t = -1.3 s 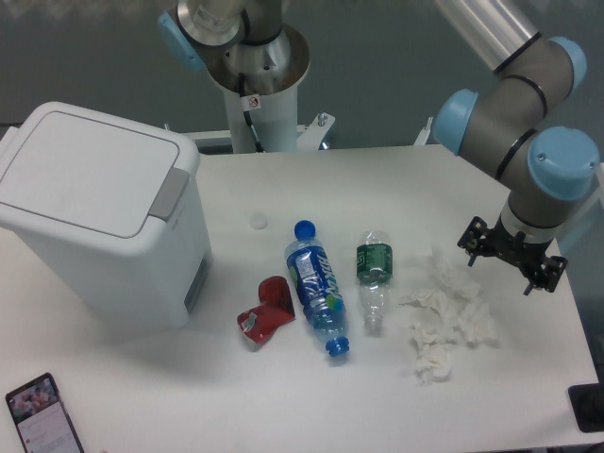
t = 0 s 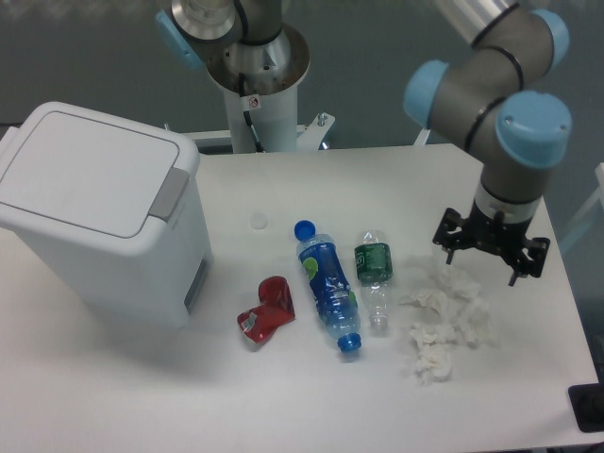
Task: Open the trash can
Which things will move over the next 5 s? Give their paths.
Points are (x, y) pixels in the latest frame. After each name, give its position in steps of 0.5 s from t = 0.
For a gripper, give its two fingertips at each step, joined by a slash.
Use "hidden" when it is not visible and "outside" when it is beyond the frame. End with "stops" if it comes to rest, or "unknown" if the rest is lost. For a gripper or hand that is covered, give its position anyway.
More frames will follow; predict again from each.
white trash can lid: (87, 173) (87, 173) (87, 173) (87, 173) (87, 173) (87, 173) (72, 159) (54, 141) (33, 123) (18, 115) (15, 113)
gripper: (512, 279)/(454, 259) (470, 267)/(406, 254) (384, 224)/(346, 215) (264, 229)/(263, 229) (215, 222)/(215, 222) (172, 196)/(172, 196) (171, 198)/(171, 198) (171, 199)/(171, 199) (172, 200)/(172, 200) (190, 204)/(160, 192) (298, 215)/(232, 194)

